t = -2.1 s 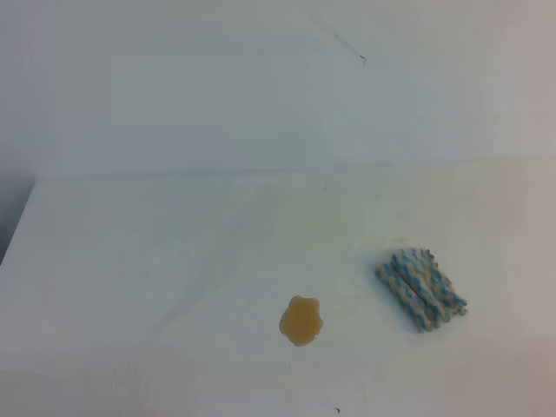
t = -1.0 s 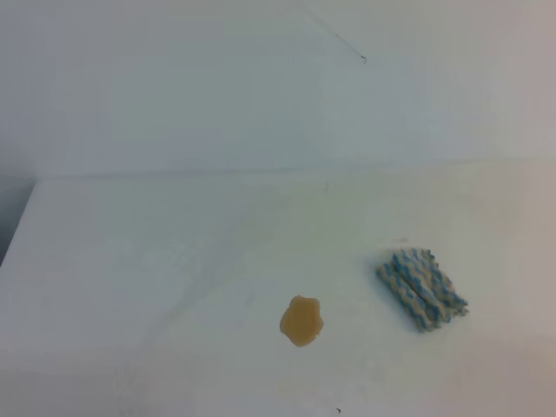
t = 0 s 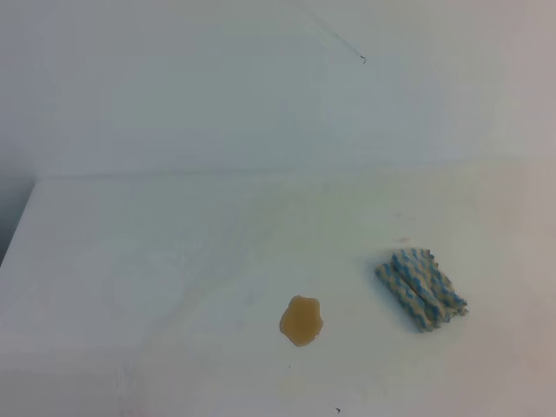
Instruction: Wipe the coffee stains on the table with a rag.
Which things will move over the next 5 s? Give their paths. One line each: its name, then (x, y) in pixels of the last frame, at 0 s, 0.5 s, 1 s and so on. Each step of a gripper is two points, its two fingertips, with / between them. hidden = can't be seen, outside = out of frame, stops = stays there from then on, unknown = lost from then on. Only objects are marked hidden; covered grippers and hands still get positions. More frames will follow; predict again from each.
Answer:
blue and beige zigzag rag: (421, 288) (421, 288) (421, 288) (421, 288) (421, 288) (421, 288) (421, 288) (421, 289) (421, 290) (397, 293) (336, 299)
robot's right gripper: outside outside outside outside outside (509, 233)/(550, 223) (424, 269)/(482, 249) (397, 288)/(449, 268) (404, 301)/(436, 287) (388, 293)/(388, 292) (331, 297)/(332, 297)

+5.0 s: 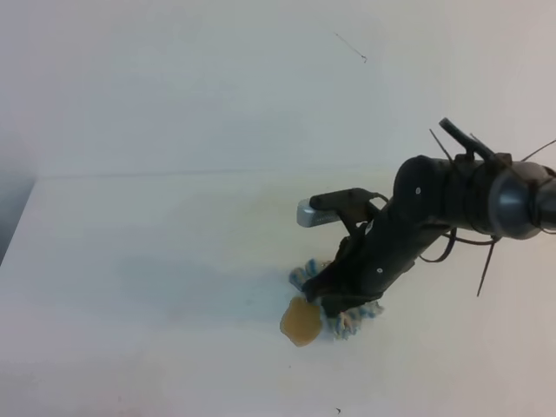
blue and beige zigzag rag: (336, 299) (314, 314) (297, 322) (283, 325) (261, 314) (261, 303) (334, 287) (423, 272) (450, 294) (438, 315) (438, 315)
robot's right gripper: (331, 297)/(332, 297) (309, 323)/(309, 323) (289, 329)/(290, 329) (276, 330)/(277, 330) (256, 298)/(258, 298) (258, 314)/(260, 312) (327, 285)/(331, 284) (442, 266)/(446, 265) (463, 278)/(488, 270) (469, 230)/(523, 207) outside

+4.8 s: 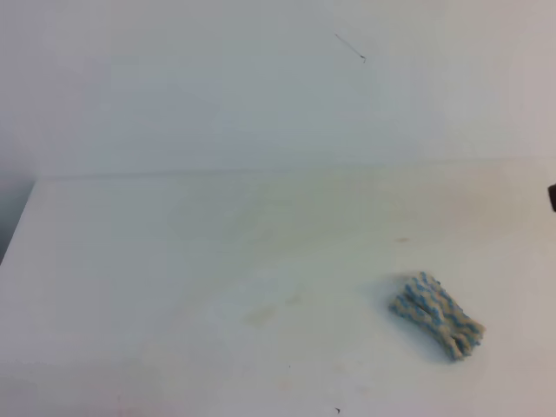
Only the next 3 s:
robot's right gripper: (540, 174)/outside outside outside outside outside outside outside

